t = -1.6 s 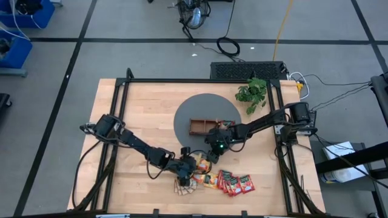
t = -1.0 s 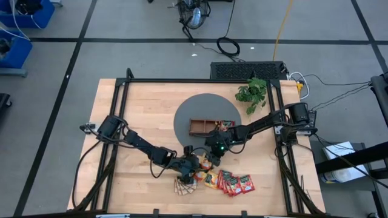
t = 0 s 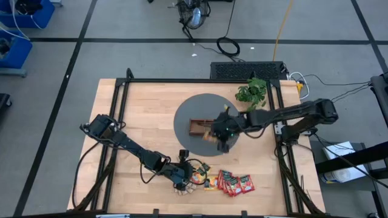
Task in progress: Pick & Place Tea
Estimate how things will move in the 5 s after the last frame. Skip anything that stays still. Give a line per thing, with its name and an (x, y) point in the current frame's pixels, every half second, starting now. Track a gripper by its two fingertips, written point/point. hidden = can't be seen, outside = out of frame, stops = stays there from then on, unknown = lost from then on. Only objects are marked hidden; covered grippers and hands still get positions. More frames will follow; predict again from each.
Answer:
yellow tea packet: (210, 136) (211, 131) (211, 126) (212, 126) (211, 127) (211, 128) (211, 128) (211, 128) (211, 126) stops
beige tea packet: (190, 182) (190, 182) (190, 182) (190, 182) (188, 174) (185, 161) stops
robot's left gripper: (197, 170)/(196, 171) (196, 169)/(195, 170) (195, 169)/(195, 170) (195, 169)/(195, 170) (191, 166)/(191, 167) (185, 163)/(185, 164) stops
robot's right gripper: (212, 134)/(212, 134) (216, 120)/(216, 120) (213, 123)/(213, 123) (212, 125)/(212, 123) (211, 120)/(211, 115) (207, 144)/(205, 138) (204, 153)/(204, 153) (208, 143)/(208, 143) (208, 130)/(208, 130) (209, 122)/(209, 122) (205, 122)/(205, 122)

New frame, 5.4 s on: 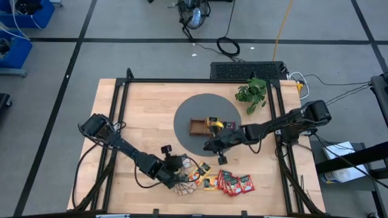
robot's left gripper: (181, 160)/(181, 161) (178, 153)/(179, 154) (181, 157)/(182, 158) (181, 167)/(181, 169) (179, 155)/(179, 156) (180, 151)/(181, 152) (180, 151)/(181, 152) (180, 152)/(181, 153) (181, 152)/(181, 153) stops
robot's right gripper: (202, 149)/(202, 149) (198, 153)/(198, 153) (196, 159)/(196, 159) (191, 161)/(191, 161) (191, 163)/(191, 163) (190, 158)/(190, 158) (197, 156)/(197, 153) (196, 155)/(197, 153) (194, 153)/(195, 150) (196, 158)/(197, 156) (196, 158)/(197, 155)

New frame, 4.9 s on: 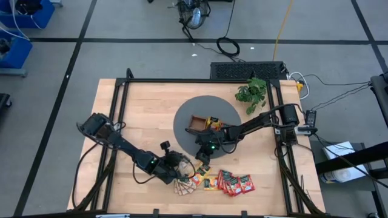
beige tea packet: (184, 162) (184, 162) (184, 159) (186, 154) (186, 154) (189, 152) (190, 150) (192, 148) (193, 139) (196, 127) (197, 120)
robot's left gripper: (183, 154)/(183, 155) (184, 168)/(185, 170) (180, 167)/(180, 169) (181, 164)/(181, 165) (181, 162)/(182, 163) (183, 157)/(183, 158) (183, 158)/(183, 159) (179, 168)/(180, 170) stops
robot's right gripper: (196, 158)/(197, 155) (195, 158)/(196, 155) (194, 159)/(194, 156) (193, 157)/(194, 155) (193, 155)/(193, 152) (192, 154)/(193, 151) (193, 153)/(193, 152) (193, 154)/(193, 154) (202, 117)/(202, 117) stops

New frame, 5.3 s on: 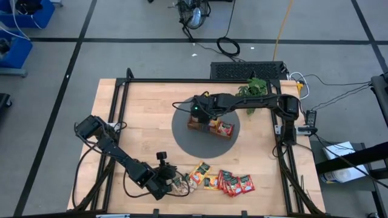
robot's left gripper: (177, 167)/(177, 168) (177, 156)/(178, 157) (170, 117)/(171, 118) (178, 112)/(179, 112) (184, 118)/(184, 118) (188, 123)/(188, 124) (188, 125)/(188, 126) (186, 135)/(186, 136) (197, 158)/(196, 158) (212, 172)/(212, 173) (222, 186)/(221, 187)
robot's right gripper: (199, 118)/(199, 115) (206, 121)/(207, 117) (218, 138)/(218, 137) (224, 140)/(224, 140) (225, 139)/(225, 139) (227, 134)/(227, 134) (228, 129)/(228, 129) (221, 142)/(221, 142) (225, 159)/(225, 159) (235, 172)/(235, 172) (239, 181)/(239, 180)

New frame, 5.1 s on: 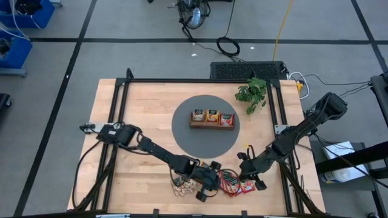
red tea packet: (229, 183) (229, 183) (227, 180) (226, 175) (225, 171) (226, 167) (225, 164) (224, 161) (224, 161) (223, 160) (223, 155)
red tea packet: (234, 187) (234, 187) (232, 182) (229, 178) (228, 175) (231, 175) (233, 176) stops
small stack of red tea packets: (224, 179) (224, 179) (223, 176) (221, 172) (217, 167) (215, 163) (216, 161) (216, 160) (216, 160) (213, 159) (211, 157)
robot's left gripper: (221, 187)/(221, 188) (220, 179)/(220, 181) (221, 176)/(221, 177) (219, 181)/(219, 182) (221, 183)/(221, 185) (223, 181)/(222, 183) (220, 174)/(220, 175) (220, 171)/(220, 173) (220, 171)/(220, 173) (220, 171)/(219, 172) (215, 170)/(214, 171)
robot's right gripper: (238, 182)/(238, 181) (241, 197)/(241, 197) (230, 185)/(230, 185) (225, 180)/(225, 180) (226, 171)/(226, 169) (229, 166)/(228, 161) (225, 165)/(224, 159) (227, 164)/(227, 159) (225, 164)/(225, 163) stops

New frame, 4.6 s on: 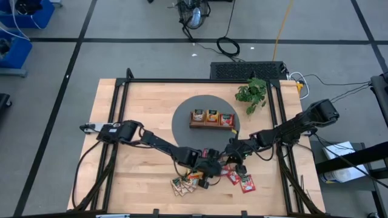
red tea packet: (223, 160) (223, 153) (225, 138) (227, 121) stops
robot's left gripper: (219, 172)/(218, 173) (211, 170)/(210, 171) (203, 171)/(203, 172) (203, 169)/(203, 171) (203, 170)/(203, 171) (203, 169)/(202, 171) (196, 164)/(195, 166) (191, 168)/(191, 170) (190, 167)/(190, 168) (191, 163)/(191, 164) (191, 163)/(191, 164)
robot's right gripper: (226, 163)/(226, 163) (226, 159)/(226, 159) (230, 131)/(230, 131) (231, 116)/(231, 116) (228, 117)/(228, 117) (228, 118)/(228, 117) (223, 115)/(224, 110) (212, 146)/(211, 140) (207, 161)/(204, 156) (206, 167)/(203, 162) (198, 164)/(196, 159)

